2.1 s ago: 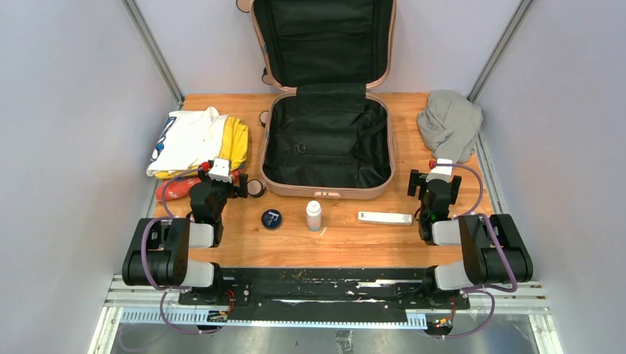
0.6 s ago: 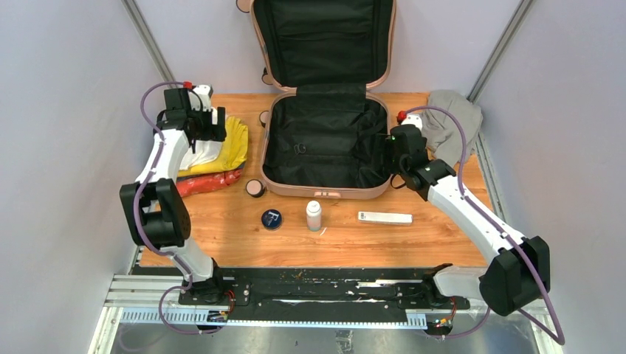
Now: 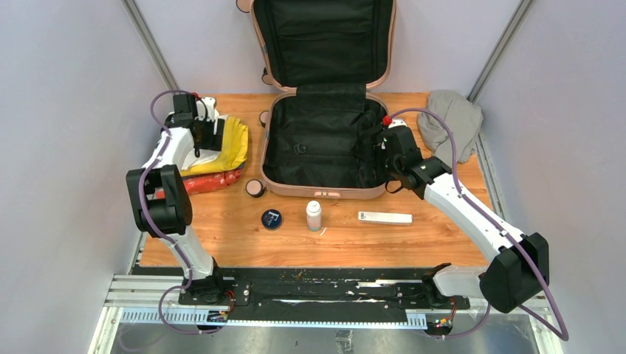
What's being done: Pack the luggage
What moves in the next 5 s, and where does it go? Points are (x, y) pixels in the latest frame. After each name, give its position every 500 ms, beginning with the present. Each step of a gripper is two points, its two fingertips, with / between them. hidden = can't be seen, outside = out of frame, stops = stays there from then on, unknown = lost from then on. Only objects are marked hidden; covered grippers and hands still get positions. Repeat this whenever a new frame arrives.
white printed shirt: (189, 142) (189, 141) (193, 142) (203, 152) (209, 163) (211, 168) (212, 174) (232, 163) (266, 138) (307, 145) (318, 148)
robot's left gripper: (200, 144)/(221, 147) (207, 147)/(214, 149) (211, 147)/(211, 147) (213, 157)/(213, 157) (220, 178)/(220, 178) (224, 182)/(224, 182) (225, 185)/(226, 186) (198, 156)/(224, 167) (195, 159)/(221, 169) (197, 163)/(222, 172) (197, 167)/(222, 176)
robot's right gripper: (365, 170)/(389, 170) (365, 172)/(385, 171) (364, 169)/(380, 168) (304, 153)/(324, 156) (235, 157)/(254, 168) (224, 156)/(241, 170) (226, 163)/(230, 166) (254, 140)/(254, 140) (296, 122)/(296, 122) (334, 128)/(334, 129) (338, 138)/(343, 139)

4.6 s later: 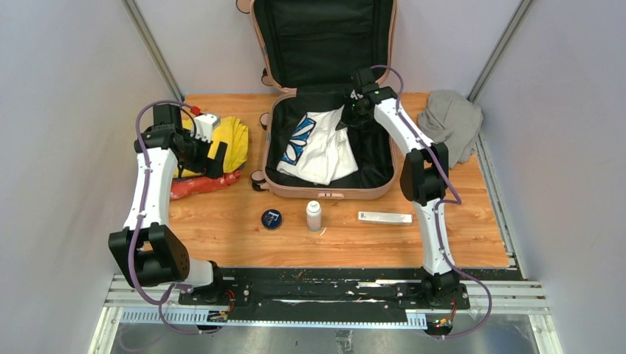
yellow folded garment: (204, 148) (204, 148) (204, 148) (204, 148) (203, 146) (211, 148) (214, 153) (215, 156) (217, 161) (232, 157) (258, 145)
dark blue folded garment: hidden hidden hidden hidden (208, 155) (212, 164) (214, 170) stops
red patterned garment: (203, 168) (203, 168) (203, 168) (203, 168) (203, 168) (208, 172) (211, 177) stops
robot's left gripper: (198, 164)/(223, 174) (197, 164)/(222, 174) (212, 149)/(236, 160) (211, 161)/(231, 174) (219, 164)/(220, 164) (211, 158)/(212, 158) (211, 162)/(212, 163) (210, 165)/(211, 165) (216, 173)/(217, 173) (216, 173)/(221, 176) (191, 158)/(219, 171)
robot's right gripper: (338, 130)/(339, 130) (338, 138)/(349, 141) (348, 135)/(372, 138) (344, 122)/(371, 125) (321, 135)/(343, 139) (280, 127)/(304, 136) (237, 149)/(258, 166) (232, 147)/(249, 168) (224, 143)/(238, 165) (230, 155)/(231, 156) (258, 138)/(260, 139)

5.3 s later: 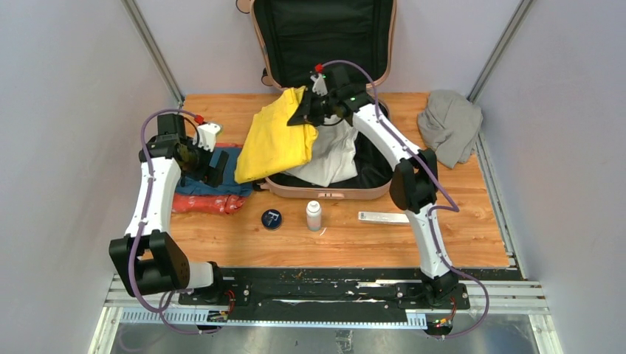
yellow folded garment: (276, 137) (299, 137) (320, 141) (321, 142) (322, 144) (324, 145) stops
robot's left gripper: (196, 170)/(222, 181) (197, 182)/(221, 192) (196, 186)/(220, 196) (196, 186)/(220, 196) (201, 168)/(226, 180) (213, 176)/(236, 187) (224, 178)/(246, 189) (229, 180)/(245, 187) (235, 182)/(237, 183) (232, 179)/(251, 188) (233, 183)/(252, 192)
robot's right gripper: (291, 124)/(293, 124) (323, 133)/(325, 133) (339, 131)/(341, 132) (345, 132)/(361, 136) (364, 114)/(364, 114) (356, 142)/(356, 142) (340, 124)/(355, 128) (326, 150)/(338, 152) (322, 149)/(332, 150) stops

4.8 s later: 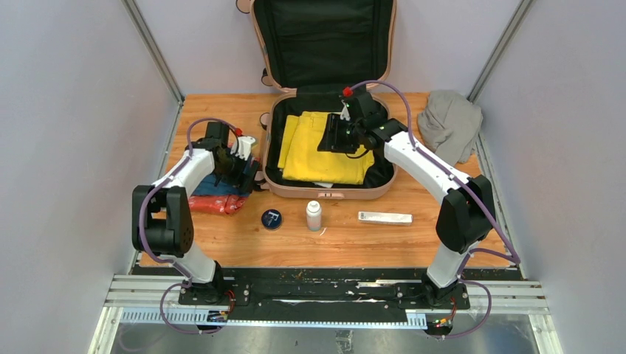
dark blue folded garment: (219, 172) (219, 172) (219, 172) (220, 171) (222, 171) (224, 171) (229, 171) (235, 175) (259, 147) (286, 135) (304, 135)
robot's left gripper: (233, 182)/(252, 191) (236, 184)/(249, 190) (238, 183)/(241, 185) (233, 176)/(233, 176) (232, 175)/(232, 175) (233, 164)/(233, 164) (236, 162)/(236, 163) (241, 163)/(242, 164) (228, 161)/(250, 173) (214, 178)/(237, 189) (212, 191)/(234, 203)
robot's right gripper: (318, 148)/(331, 150) (319, 151)/(329, 152) (317, 152)/(326, 153) (299, 155)/(316, 159) (258, 155)/(274, 167) (244, 157)/(262, 176) (241, 149)/(256, 172) (243, 155)/(246, 160) (261, 133)/(262, 134) (307, 129)/(307, 130) (322, 133)/(323, 134)

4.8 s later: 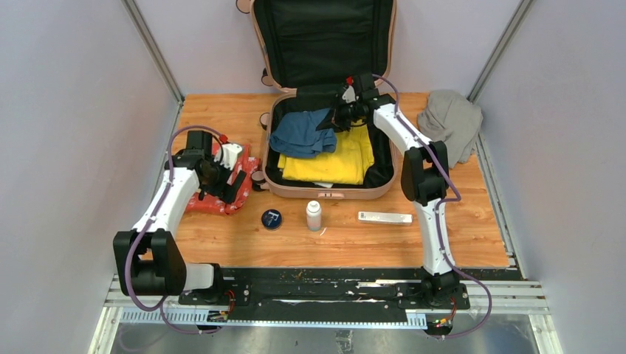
robot's left gripper: (212, 187)/(234, 199) (213, 194)/(235, 208) (216, 185)/(238, 198) (215, 191)/(237, 203) (195, 166)/(219, 178) (197, 181)/(215, 190) (199, 187)/(206, 190) (204, 177)/(204, 177) (192, 176)/(218, 186) (195, 185)/(211, 190) (200, 180)/(206, 182)
robot's right gripper: (319, 129)/(320, 130) (327, 138)/(330, 139) (338, 121)/(349, 125) (320, 143)/(329, 148) (320, 135)/(335, 140) (323, 163)/(334, 165) (324, 160)/(331, 161) (327, 156)/(331, 156) stops

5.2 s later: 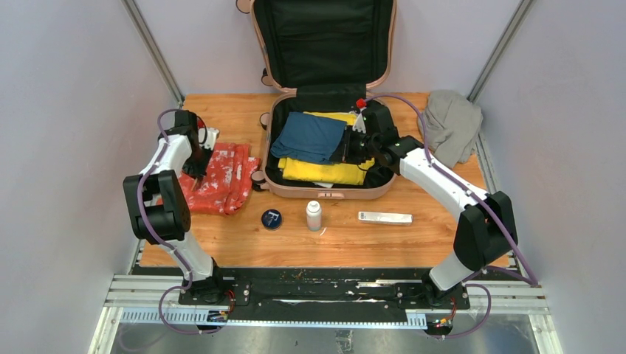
flat tan square box: (199, 179) (214, 170) (234, 163) (263, 172) (281, 177) (284, 182) (285, 185) (320, 180) (357, 175) (371, 174) (372, 176)
robot's left gripper: (198, 178)/(202, 179) (195, 173)/(198, 173) (238, 161)/(240, 162) (272, 173)/(273, 174) (276, 179)/(277, 180) (277, 181)/(278, 182) (278, 182)/(278, 184) (252, 174)/(268, 191) (233, 190)/(253, 206) (225, 189)/(245, 205) (232, 193)/(235, 196)
robot's right gripper: (331, 159)/(332, 159) (332, 158)/(332, 158) (320, 160)/(330, 159) (302, 188)/(305, 176) (291, 191)/(291, 177) (299, 179)/(304, 165) (287, 182)/(287, 181) (348, 157)/(348, 157) (367, 168)/(369, 169) (364, 161)/(387, 162) (352, 155)/(376, 156)

